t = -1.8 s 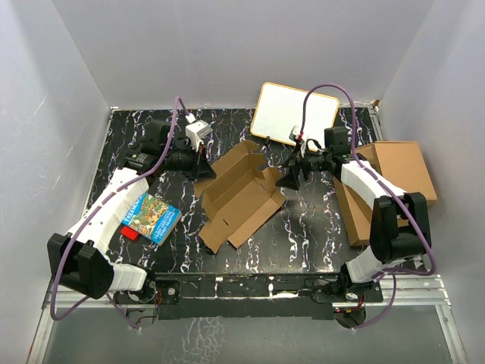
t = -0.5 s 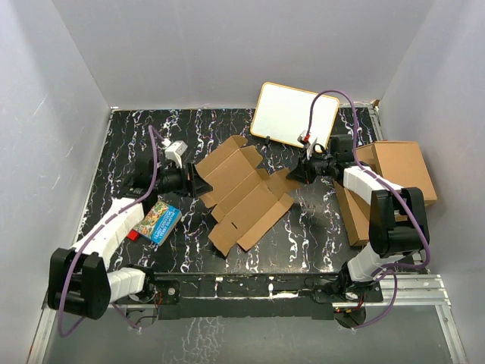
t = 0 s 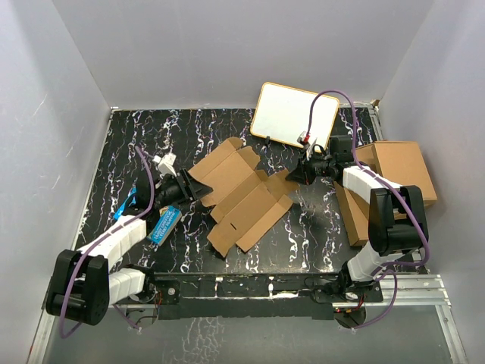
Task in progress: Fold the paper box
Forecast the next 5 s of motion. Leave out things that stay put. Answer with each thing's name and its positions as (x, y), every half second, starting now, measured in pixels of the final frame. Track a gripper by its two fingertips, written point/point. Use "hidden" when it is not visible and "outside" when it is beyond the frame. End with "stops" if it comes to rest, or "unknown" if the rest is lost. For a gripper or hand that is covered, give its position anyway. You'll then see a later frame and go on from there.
brown cardboard box blank: (242, 195) (241, 194) (241, 193) (236, 194) (230, 195) (233, 194) (236, 190) (250, 185) (247, 192) stops
robot's left gripper: (205, 191)/(212, 188) (207, 187)/(211, 185) (211, 182)/(212, 182) (206, 169)/(207, 170) (204, 179)/(205, 180) (207, 182)/(208, 183) (208, 178)/(209, 178) (223, 172)/(224, 172) (179, 177)/(196, 173) (162, 224)/(165, 220) (147, 238)/(148, 236)
robot's right gripper: (286, 177)/(286, 176) (285, 177)/(286, 177) (284, 179)/(285, 178) (283, 187)/(286, 176) (284, 194)/(285, 182) (284, 200)/(285, 187) (283, 182)/(287, 171) (297, 185)/(302, 175) (296, 188)/(300, 178) (291, 188)/(295, 178) (291, 188)/(295, 178)

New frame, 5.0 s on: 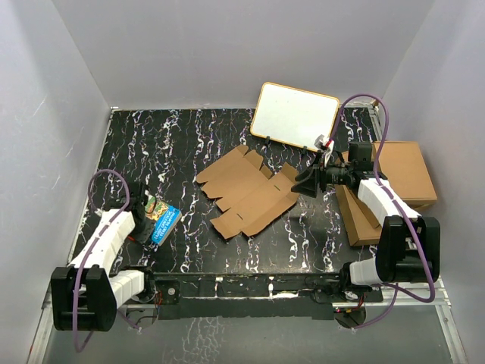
blue book: (152, 218) (152, 217) (152, 213) (153, 203) (153, 199) stops
small red block: (130, 233) hidden (130, 233) (131, 234) (131, 234) (133, 232) (159, 231) (175, 233) stops
robot's left gripper: (146, 240)/(148, 238) (141, 240)/(142, 238) (145, 237)/(146, 235) (132, 230)/(142, 215) (123, 244)/(130, 223) (131, 236)/(134, 228) (157, 234)/(161, 227) (171, 240)/(183, 227) (172, 203)/(191, 190) (198, 198)/(209, 187) (203, 195)/(209, 187)

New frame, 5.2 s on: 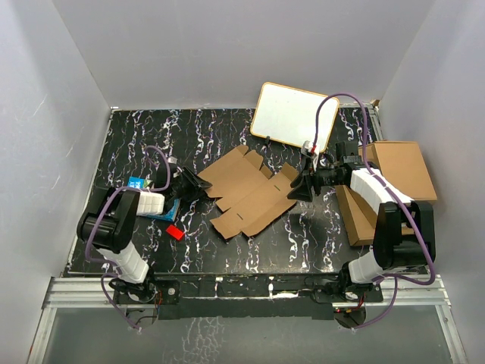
brown cardboard box blank: (247, 193) (240, 195) (236, 193) (240, 198) (243, 200) (243, 202) (242, 205) (242, 206) (242, 204) (234, 194) (231, 193)
robot's left gripper: (206, 190)/(210, 184) (207, 184)/(207, 184) (200, 173)/(201, 173) (206, 181)/(207, 181) (208, 183)/(209, 183) (209, 186)/(215, 190) (206, 178)/(216, 186) (213, 182)/(217, 186) (216, 183)/(216, 183) (203, 179)/(204, 180) (202, 185)/(203, 186)
robot's right gripper: (287, 195)/(290, 185) (287, 196)/(290, 186) (280, 187)/(285, 170) (268, 173)/(274, 160) (261, 171)/(266, 161) (264, 169)/(264, 168) (266, 174)/(266, 173) (265, 172)/(265, 171) (265, 176)/(265, 170) (281, 193)/(284, 177) (281, 191)/(288, 182)

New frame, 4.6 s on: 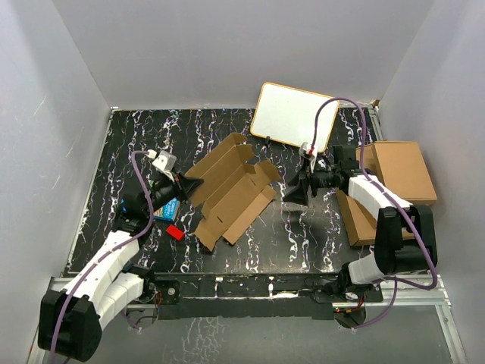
brown cardboard box blank: (231, 191) (231, 194) (230, 195) (231, 196) (234, 196) (240, 193) stops
robot's left gripper: (203, 179)/(204, 179) (201, 186)/(202, 186) (199, 188)/(200, 188) (200, 188)/(201, 188) (205, 192)/(206, 191) (219, 188)/(220, 188) (220, 183)/(221, 184) (218, 185)/(219, 185) (217, 183)/(218, 184) (219, 183)/(220, 183) (220, 181)/(221, 182)
robot's right gripper: (283, 198)/(287, 184) (280, 188)/(289, 180) (270, 193)/(280, 195) (269, 198)/(278, 203) (269, 198)/(271, 199) (268, 197)/(270, 198) (264, 193)/(269, 193) (268, 196)/(278, 193) (275, 188)/(281, 173) (272, 172)/(278, 157) (275, 165)/(276, 163)

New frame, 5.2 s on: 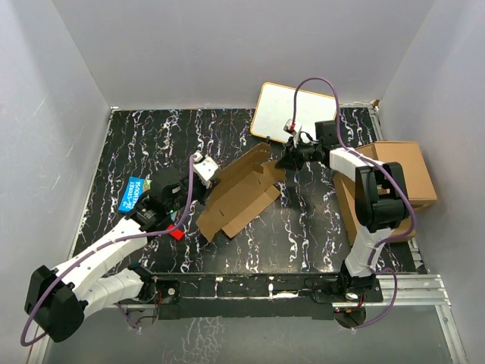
brown cardboard box blank: (240, 192) (235, 184) (236, 190) (237, 193) (236, 196) (235, 198) stops
robot's left gripper: (220, 179)/(221, 180) (218, 172)/(219, 173) (224, 182)/(225, 183) (224, 189)/(224, 190) (224, 192)/(224, 193) (223, 194)/(223, 195) stops
robot's right gripper: (276, 165)/(276, 164) (276, 169)/(277, 168) (279, 176)/(279, 175) (278, 186)/(279, 185) (275, 193)/(276, 191) (272, 194)/(275, 187) (283, 190)/(286, 179) (286, 162)/(289, 157) (274, 176)/(276, 170) (272, 192)/(271, 182) (268, 197)/(270, 186)

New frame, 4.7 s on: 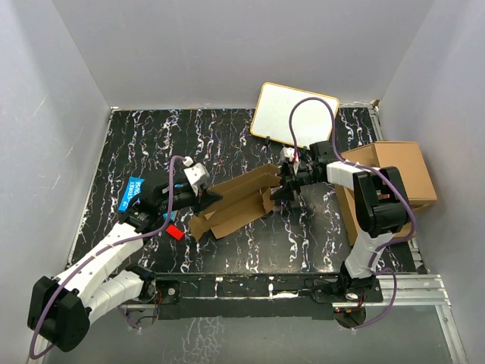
brown cardboard box blank: (235, 201) (235, 201) (235, 201) (235, 202) (235, 203) (234, 190) (245, 199) (253, 207) (254, 208) (253, 208) (245, 196)
robot's left gripper: (223, 196)/(223, 197) (223, 197)/(224, 198) (223, 198)/(223, 199) (223, 199)/(224, 200) (223, 200)/(224, 201) (214, 190)/(222, 196) (197, 186)/(216, 190) (208, 170)/(228, 167) (221, 163)/(240, 162) (233, 179)/(248, 179) (237, 178)/(238, 178)
robot's right gripper: (270, 197)/(269, 186) (266, 196)/(268, 186) (261, 192)/(264, 185) (261, 197)/(265, 191) (262, 196)/(263, 194) (259, 181)/(260, 180) (269, 190)/(270, 189) (270, 193)/(270, 191) (269, 195)/(269, 194) (268, 195)/(269, 193) (265, 186)/(266, 184)

